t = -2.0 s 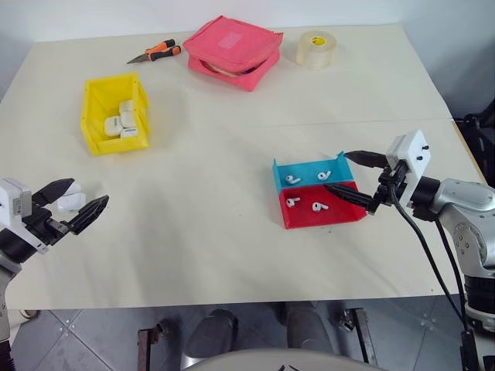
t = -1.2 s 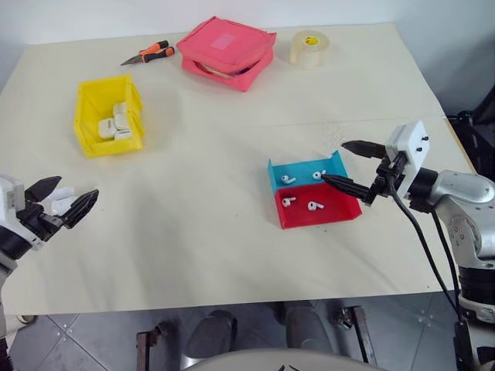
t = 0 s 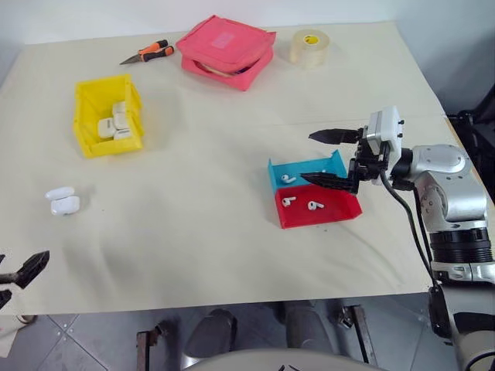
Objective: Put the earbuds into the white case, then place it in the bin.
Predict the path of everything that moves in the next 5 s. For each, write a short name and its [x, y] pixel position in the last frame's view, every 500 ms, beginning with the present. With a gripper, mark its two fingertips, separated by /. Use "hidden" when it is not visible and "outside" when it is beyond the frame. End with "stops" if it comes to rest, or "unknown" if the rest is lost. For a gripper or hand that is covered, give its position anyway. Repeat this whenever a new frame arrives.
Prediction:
white earbud charging case: [63, 202] [55, 207] [49, 211] [46, 212] [48, 212] [48, 211] [123, 183] [210, 149] [215, 172] [220, 194] [227, 207]
white earbud: [315, 205] [309, 204] [305, 203] [304, 202] [304, 202] [302, 201] [308, 202] [314, 203] stops
white earbud: [288, 179] [282, 179] [277, 178] [276, 178] [276, 178] [274, 177] [280, 177] [287, 178] stops
left gripper: [5, 255]/[49, 250] [51, 224]/[70, 225] [47, 211]/[69, 216] [45, 210]/[68, 213] [48, 208]/[71, 211] [46, 210]/[70, 215] [121, 177]/[139, 196] [210, 138]/[222, 175] [215, 161]/[225, 196] [220, 184]/[229, 217] [227, 195]/[236, 229]
right gripper: [309, 136]/[300, 175] [295, 144]/[289, 182] [296, 144]/[289, 182] [296, 144]/[288, 181] [296, 143]/[287, 180] [295, 141]/[286, 179] [310, 151]/[297, 188] [328, 164]/[310, 201] [335, 181]/[319, 211] [343, 198]/[327, 220] [344, 208]/[329, 232]

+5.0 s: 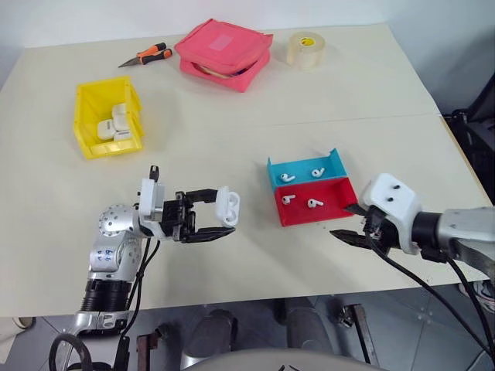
white earbud charging case: [227, 207] [233, 213] [233, 213] [232, 215] [232, 213] [235, 206] [242, 200] [242, 196] [242, 193] [245, 194] [250, 200]
white earbud: [315, 203] [315, 203] [315, 203] [315, 203] [312, 198] [299, 176] [269, 162] [254, 167] [239, 171] [245, 176] [252, 184]
left gripper: [227, 195]/[236, 229] [233, 200]/[241, 235] [233, 200]/[242, 234] [232, 203]/[242, 237] [232, 202]/[242, 235] [235, 193]/[244, 227] [243, 187]/[251, 221] [243, 184]/[253, 217] [243, 181]/[254, 213] [245, 183]/[257, 216] [251, 188]/[261, 221]
right gripper: [344, 208]/[329, 232] [322, 198]/[311, 222] [316, 193]/[309, 214] [314, 194]/[307, 212] [310, 194]/[307, 201] [296, 172]/[293, 181] [266, 157]/[262, 167] [251, 160]/[247, 171] [236, 164]/[231, 175] [243, 169]/[238, 180] [251, 177]/[246, 189]

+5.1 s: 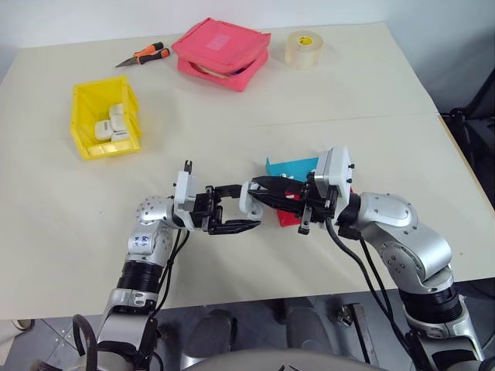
white earbud charging case: [251, 201] [253, 201] [253, 200] [252, 200] [252, 199] [248, 191] [242, 179] [232, 170] [222, 165] [223, 167] [222, 169]
white earbud: [254, 186] [256, 188] [257, 188] [257, 189] [257, 189] [254, 182] [247, 172] [237, 163] [226, 158] stops
left gripper: [252, 189]/[261, 223] [254, 189]/[262, 223] [254, 189]/[262, 223] [253, 188]/[262, 222] [252, 187]/[261, 221] [249, 180]/[258, 213] [241, 169]/[252, 202] [231, 161]/[244, 192] [220, 156]/[235, 186] [221, 158]/[237, 187] [219, 161]/[236, 189]
right gripper: [252, 179]/[247, 191] [254, 180]/[250, 192] [255, 181]/[252, 194] [255, 181]/[252, 195] [255, 182]/[252, 195] [254, 175]/[252, 193] [274, 165]/[269, 189] [335, 171]/[320, 193] [393, 193]/[365, 218] [339, 156]/[321, 178] [309, 156]/[300, 171]

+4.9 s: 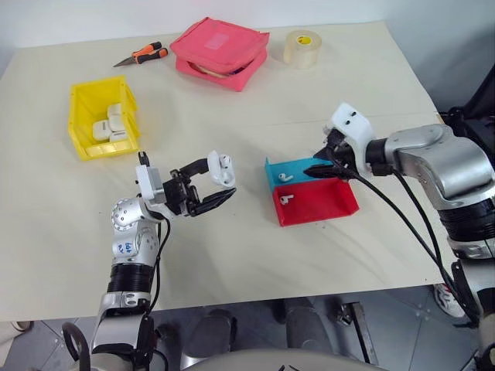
white earbud charging case: [222, 169] [221, 169] [220, 170] [219, 172] [218, 174] [217, 175] [221, 173] [228, 174] [237, 175] [237, 170] [239, 167]
white earbud: [225, 162] [224, 162] [223, 163] [222, 164] [220, 166] [220, 167] [224, 166] [232, 166] [241, 167] [242, 161] [244, 159]
white earbud: [285, 178] [284, 178] [284, 178] [283, 178] [283, 178] [284, 176] [283, 160] [268, 157] [241, 161] [238, 165] [242, 168]
left gripper: [219, 161]/[236, 189] [218, 161]/[235, 189] [217, 162]/[235, 190] [216, 163]/[234, 191] [215, 165]/[233, 193] [214, 165]/[232, 194] [219, 164]/[235, 193] [227, 164]/[242, 195] [237, 164]/[250, 195] [237, 160]/[251, 190] [239, 158]/[253, 189]
right gripper: [313, 156]/[303, 172] [294, 156]/[287, 170] [285, 161]/[279, 175] [283, 164]/[278, 178] [282, 167]/[276, 182] [282, 170]/[278, 178] [279, 155]/[276, 164] [265, 152]/[261, 162] [238, 155]/[234, 167] [236, 159]/[230, 170] [241, 162]/[235, 172]

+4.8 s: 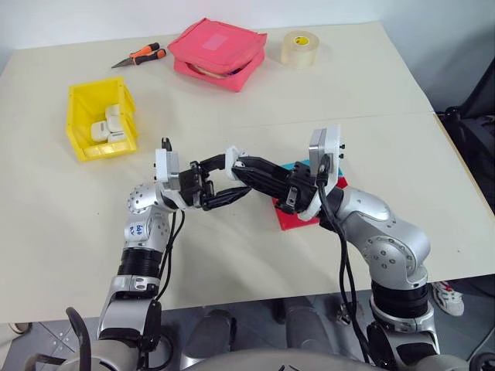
white earbud charging case: [237, 166] [241, 169] [241, 169] [237, 168] [239, 167] [244, 165] [248, 165] [224, 143] [172, 94] [89, 91] [96, 117]
white earbud: [239, 165] [247, 172] [247, 173] [242, 175] hidden hidden hidden hidden hidden hidden hidden
left gripper: [237, 157]/[252, 187] [241, 161]/[254, 191] [240, 160]/[254, 189] [236, 159]/[249, 189] [237, 157]/[249, 187] [242, 153]/[251, 184] [244, 152]/[254, 182] [219, 131]/[232, 160] [161, 91]/[187, 107] [77, 90]/[106, 95] [102, 90]/[141, 110]
right gripper: [237, 158]/[231, 169] [245, 166]/[241, 178] [245, 167]/[241, 179] [250, 164]/[244, 181] [246, 160]/[241, 174] [237, 154]/[233, 162] [233, 151]/[230, 156] [280, 147]/[278, 151] [304, 136]/[287, 177] [309, 135]/[291, 172] [316, 137]/[299, 174]

